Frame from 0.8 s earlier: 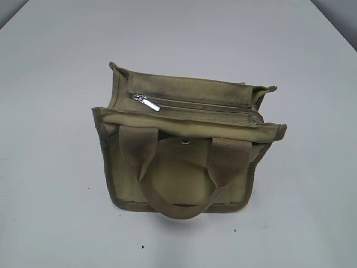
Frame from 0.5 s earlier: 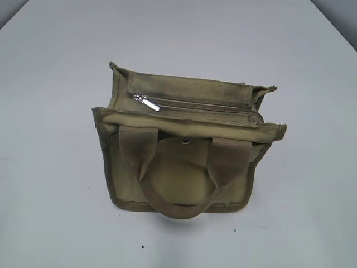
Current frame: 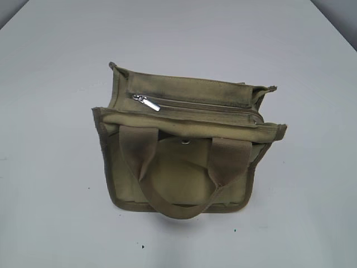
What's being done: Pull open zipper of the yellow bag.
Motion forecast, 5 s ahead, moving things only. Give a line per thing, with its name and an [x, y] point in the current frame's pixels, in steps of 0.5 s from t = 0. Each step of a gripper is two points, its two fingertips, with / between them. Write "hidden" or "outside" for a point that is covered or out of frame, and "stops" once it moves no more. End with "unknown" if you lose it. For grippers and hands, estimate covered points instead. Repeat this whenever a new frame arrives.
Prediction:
robot's left gripper: outside outside outside [11, 67]/[26, 51] [111, 79]/[124, 62] [142, 79]/[156, 63] [154, 75]/[155, 74] [154, 72]/[155, 71] [154, 72]/[155, 71] [157, 71]/[158, 70] [158, 71]/[159, 70]
robot's right gripper: outside outside outside [329, 163]/outside [228, 109]/[250, 77] [183, 78]/[204, 53] [158, 92]/[170, 72] [152, 97]/[163, 78] [160, 103]/[161, 101] [182, 106]/[182, 106] [267, 130]/[267, 130]

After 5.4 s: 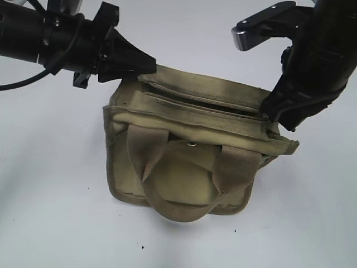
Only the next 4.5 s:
yellow canvas bag: [190, 143] [190, 143] [187, 142] [183, 141] stops
robot's left gripper: [157, 71]/[158, 70] [157, 71]/[158, 70] [157, 75]/[162, 68] [94, 72]/[117, 62] outside outside stops
robot's right gripper: [286, 128]/[286, 128] [289, 128]/[289, 128] [291, 127]/[303, 120] [329, 77]/outside outside outside stops

